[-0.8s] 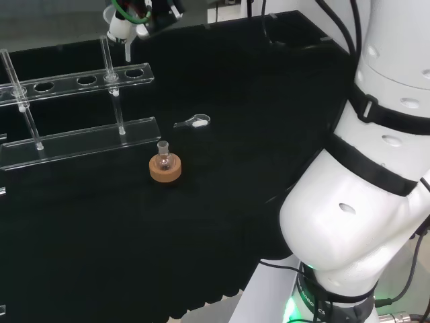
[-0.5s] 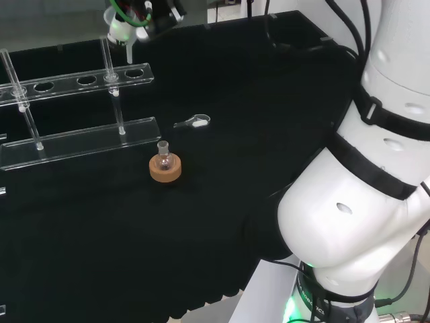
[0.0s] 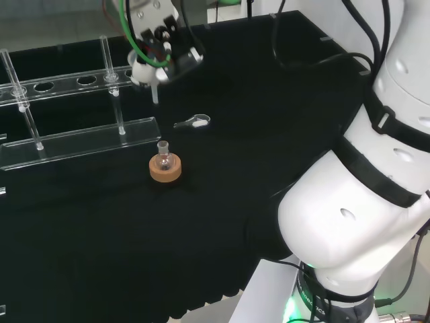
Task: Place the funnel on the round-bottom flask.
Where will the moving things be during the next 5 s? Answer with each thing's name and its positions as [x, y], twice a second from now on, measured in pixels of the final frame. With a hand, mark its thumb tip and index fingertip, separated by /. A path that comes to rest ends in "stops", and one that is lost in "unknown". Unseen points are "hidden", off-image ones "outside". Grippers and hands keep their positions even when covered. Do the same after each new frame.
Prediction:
translucent plastic funnel: [148, 70] [155, 97] [155, 109] [155, 120] [158, 120] [157, 127] [159, 130] [162, 129] [163, 131] stops
black and white robot hand: [140, 83]/[161, 77] [147, 112]/[169, 109] [147, 122]/[168, 120] [146, 133]/[167, 132] [150, 132]/[170, 131] [149, 140]/[168, 137] [151, 142]/[169, 138] [154, 141]/[171, 138] [154, 143]/[171, 139] [154, 147]/[171, 143] [144, 145]/[172, 139]

